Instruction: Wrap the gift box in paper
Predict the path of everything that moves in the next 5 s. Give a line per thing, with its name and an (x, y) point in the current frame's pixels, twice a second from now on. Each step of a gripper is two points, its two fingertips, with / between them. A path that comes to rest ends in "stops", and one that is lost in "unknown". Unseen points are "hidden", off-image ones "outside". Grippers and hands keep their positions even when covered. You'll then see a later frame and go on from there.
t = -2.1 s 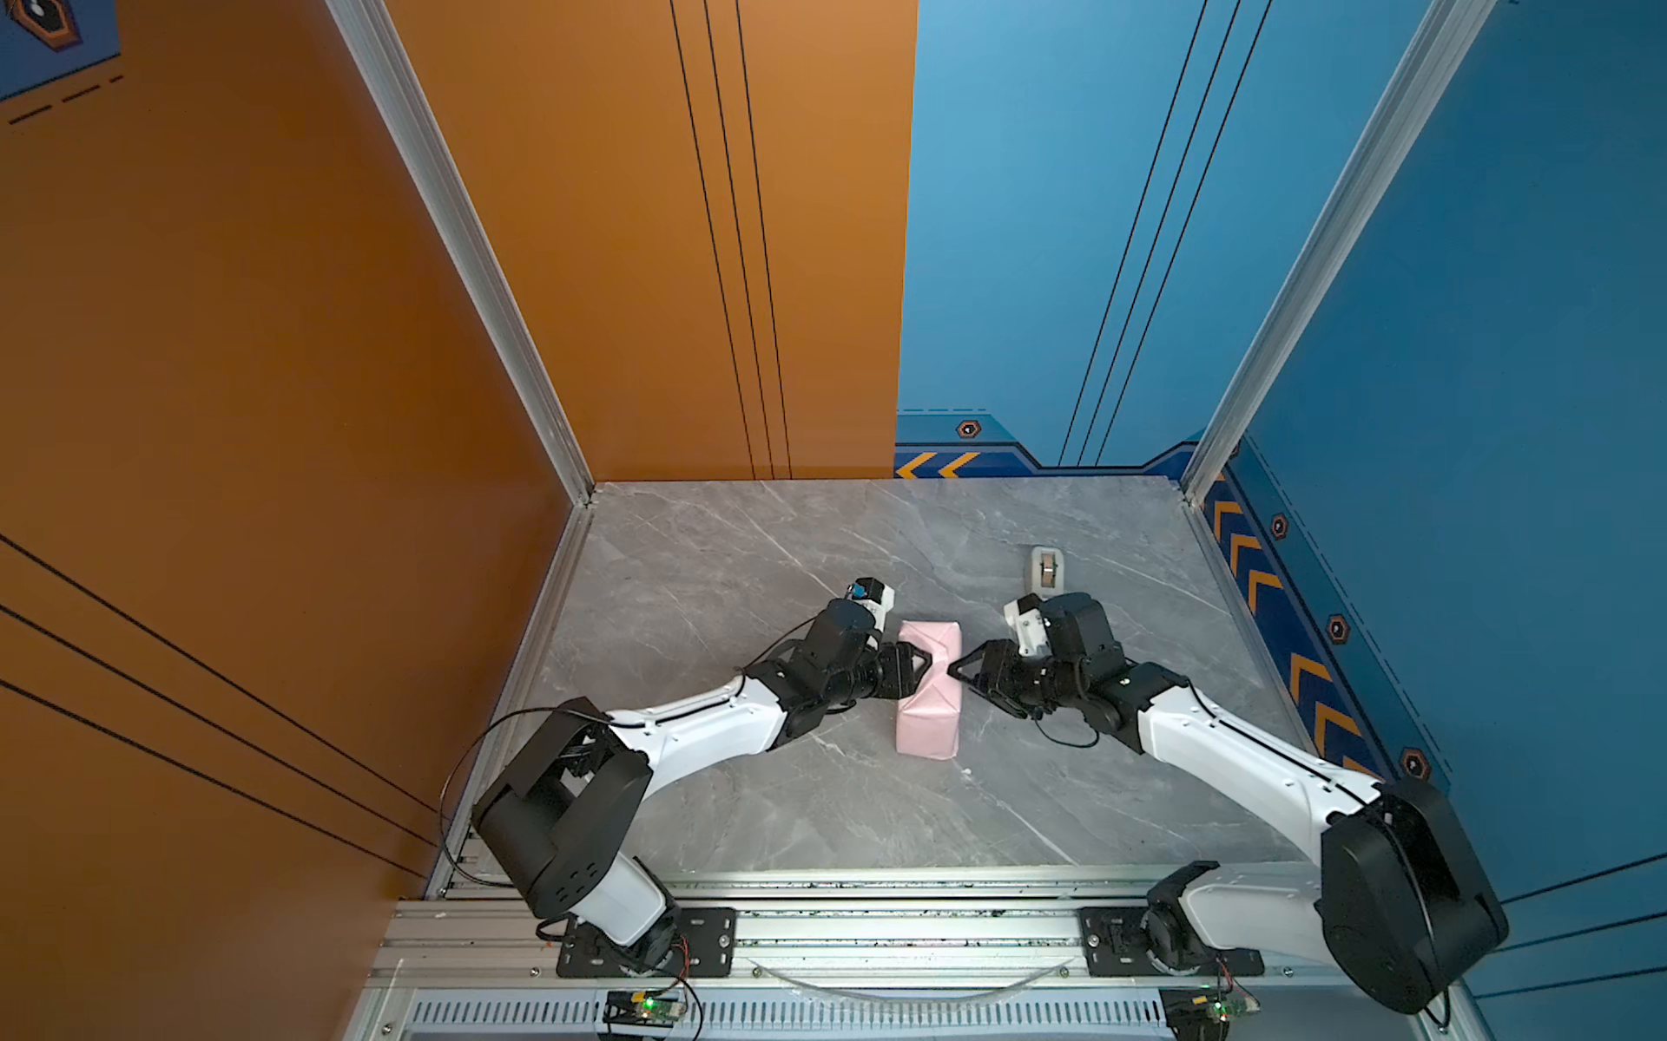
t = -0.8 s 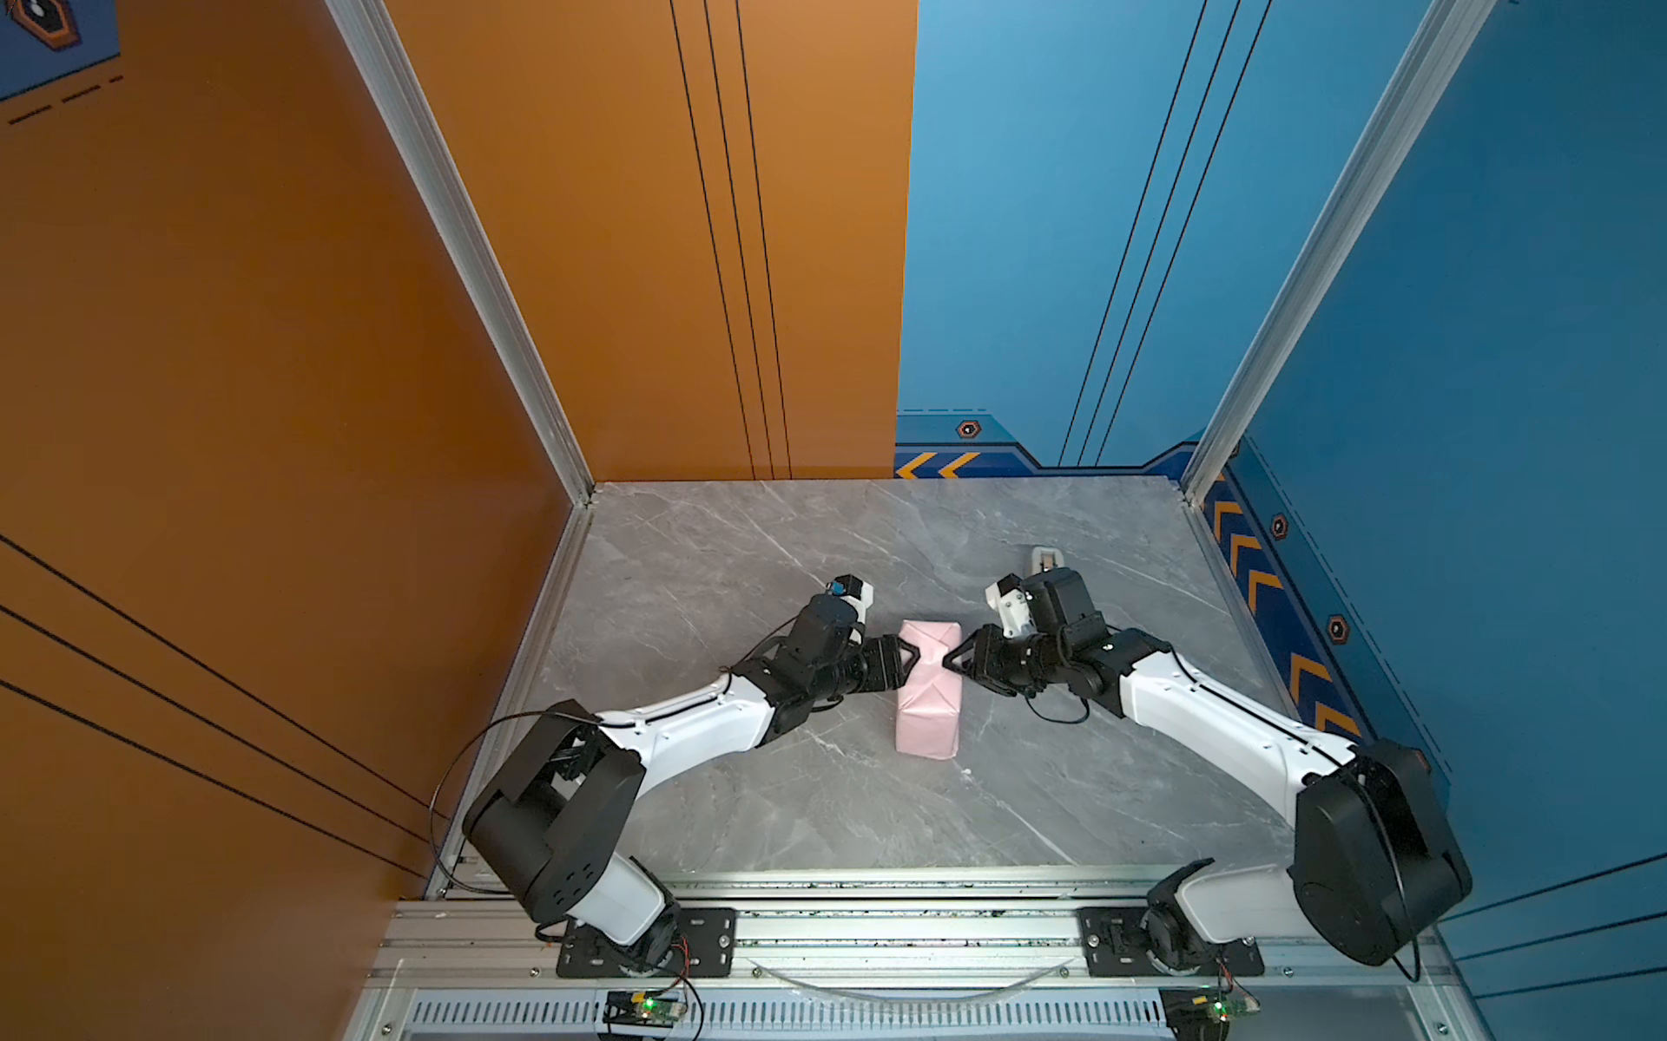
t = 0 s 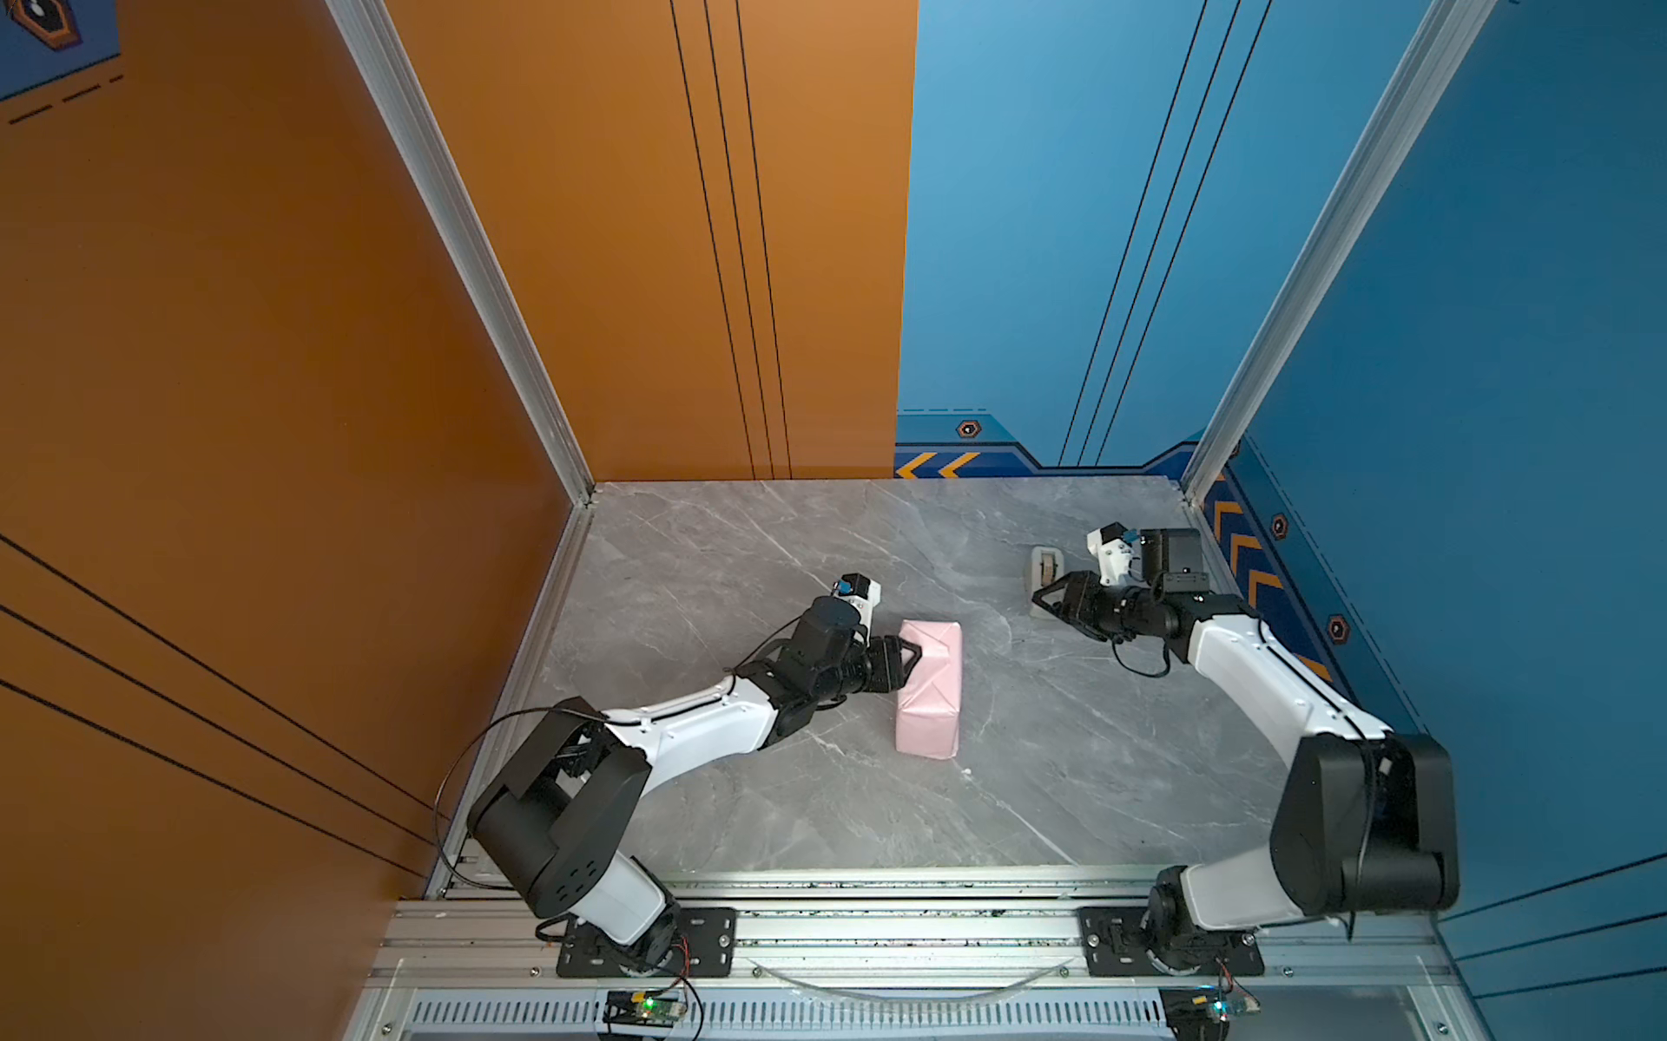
robot's right gripper: (1034, 598)/(1052, 609) (1059, 577)/(1072, 587) (1049, 579)/(1060, 588) (1045, 582)/(1055, 588) (1040, 582)/(1049, 588) (1043, 585)/(1045, 587) (1042, 583)/(1042, 583) (1050, 589)/(1051, 590) (1050, 628)/(1050, 628) (1050, 638)/(1050, 638) (1048, 646)/(1048, 646)

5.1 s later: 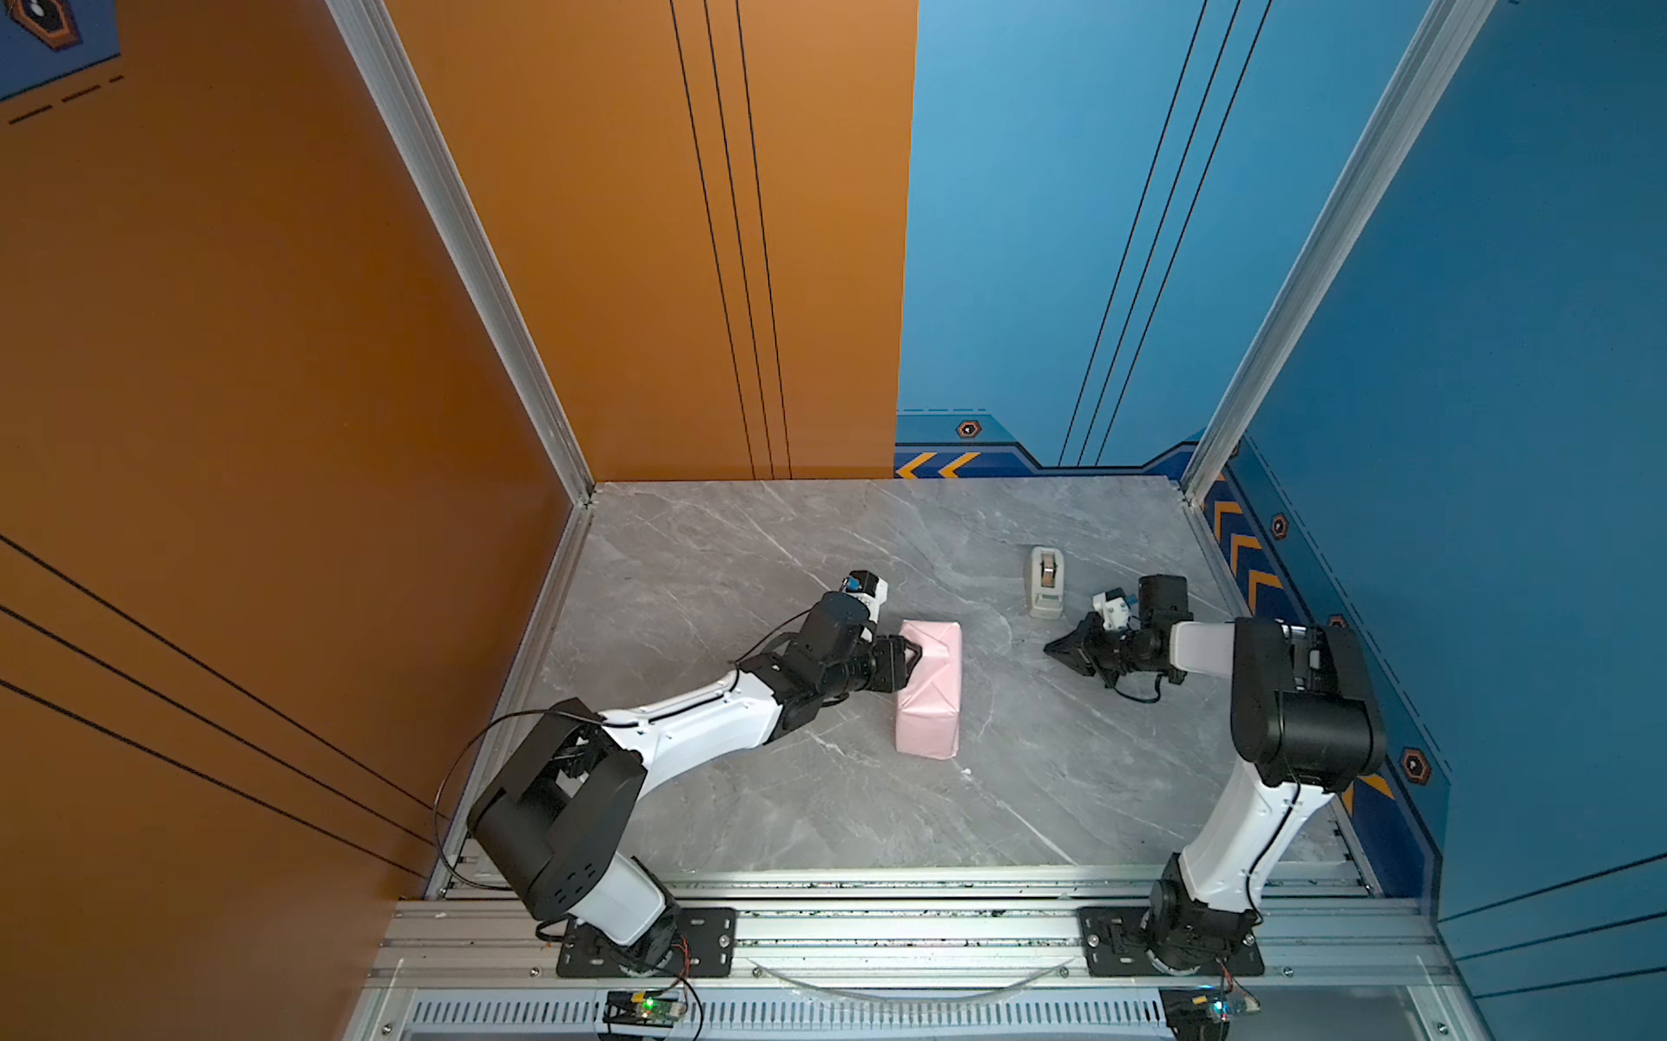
robot's left gripper: (892, 652)/(919, 655) (892, 652)/(919, 655) (893, 651)/(920, 654) (894, 650)/(921, 653) (894, 650)/(921, 653) (894, 650)/(921, 654) (894, 650)/(921, 654) (894, 650)/(921, 654) (894, 648)/(922, 653) (888, 642)/(915, 649) (934, 650)/(936, 651)
robot's right gripper: (1046, 650)/(1047, 650) (1049, 656)/(1049, 657) (1050, 620)/(1051, 620) (1015, 654)/(1015, 653) (986, 659)/(987, 659) (951, 675)/(952, 675) stops

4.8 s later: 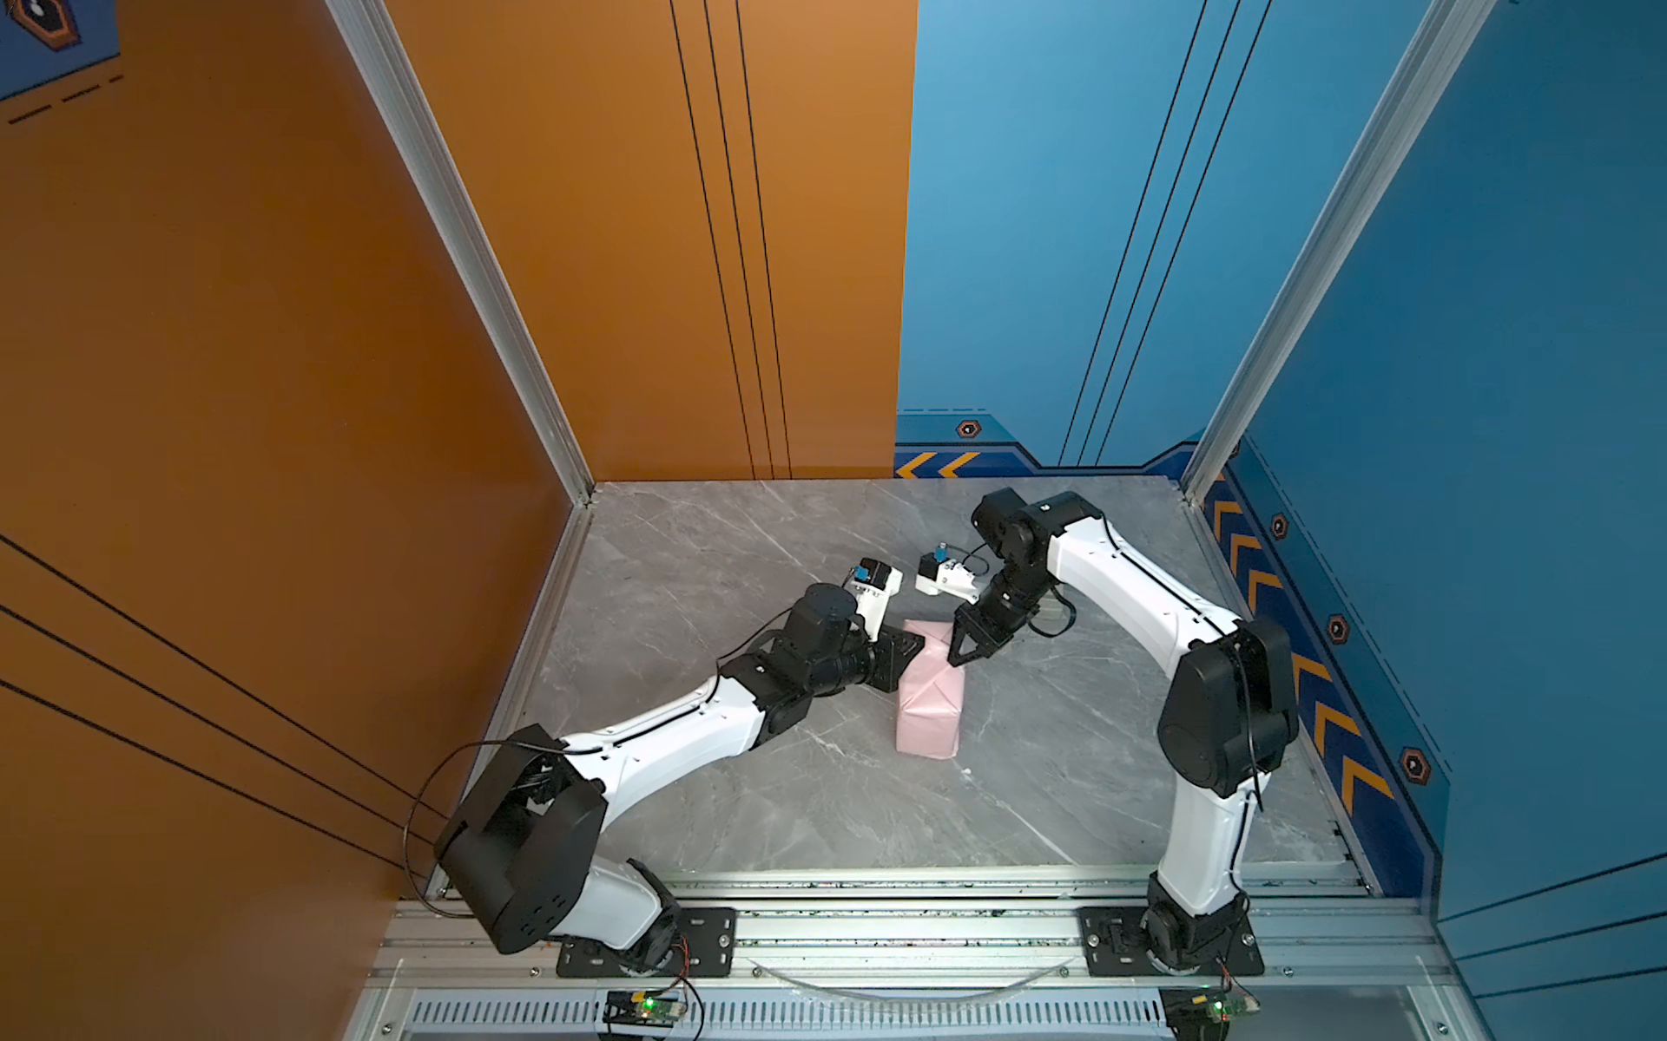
robot's right gripper: (953, 663)/(954, 662) (953, 663)/(954, 662) (953, 662)/(954, 662) (952, 662)/(952, 662) (950, 663)/(954, 661) (948, 657)/(960, 653) (960, 656)/(979, 651) (968, 664)/(985, 663) (982, 624)/(996, 623) (948, 658)/(963, 660) (943, 666)/(959, 669)

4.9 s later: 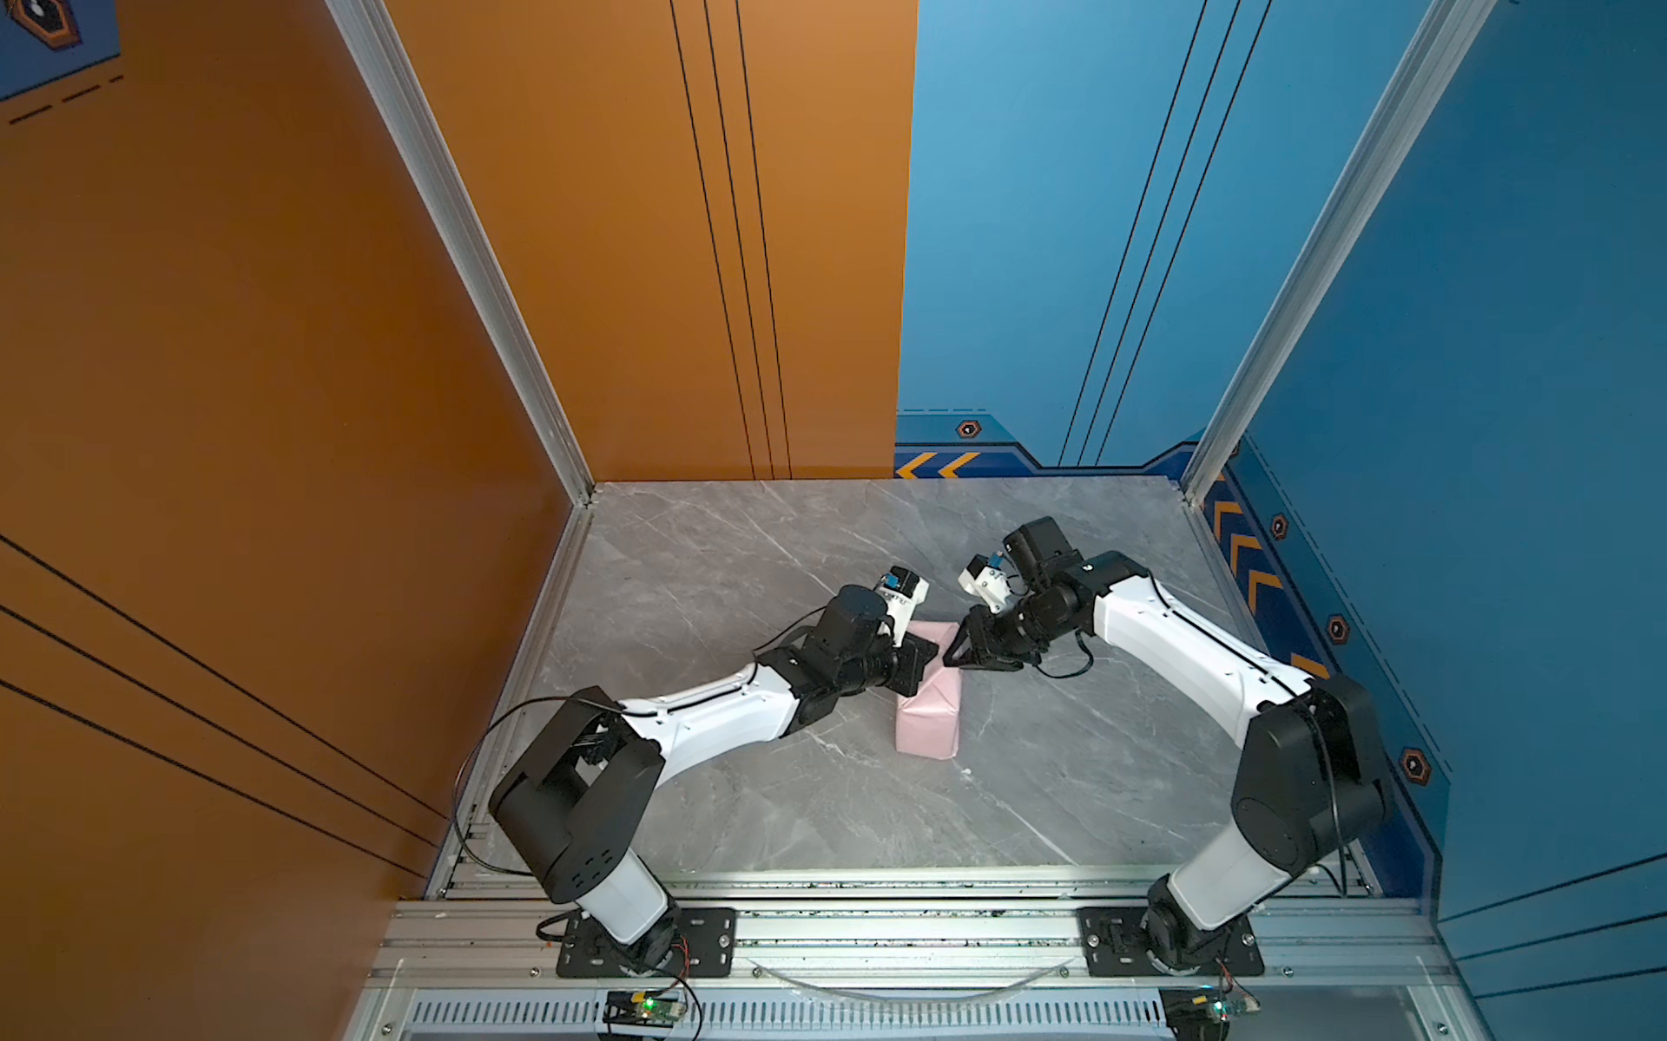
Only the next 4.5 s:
pink wrapped gift box: (927, 690) (927, 690) (927, 690) (927, 690) (925, 689) (909, 686) (865, 686) (820, 690) stops
robot's left gripper: (935, 651)/(935, 651) (934, 650)/(934, 651) (922, 643)/(946, 653) (858, 641)/(896, 646) (868, 666)/(895, 665) (852, 672)/(873, 670) (748, 669)/(784, 662) (650, 651)/(719, 645) (646, 645)/(708, 641) (642, 634)/(704, 628)
robot's right gripper: (944, 662)/(959, 665) (948, 664)/(956, 666) (975, 638)/(994, 644) (992, 656)/(1011, 662) (967, 670)/(985, 674) (933, 668)/(949, 669) (887, 664)/(906, 663) (1049, 610)/(1109, 626) (1108, 637)/(1171, 652) (1077, 624)/(1139, 630)

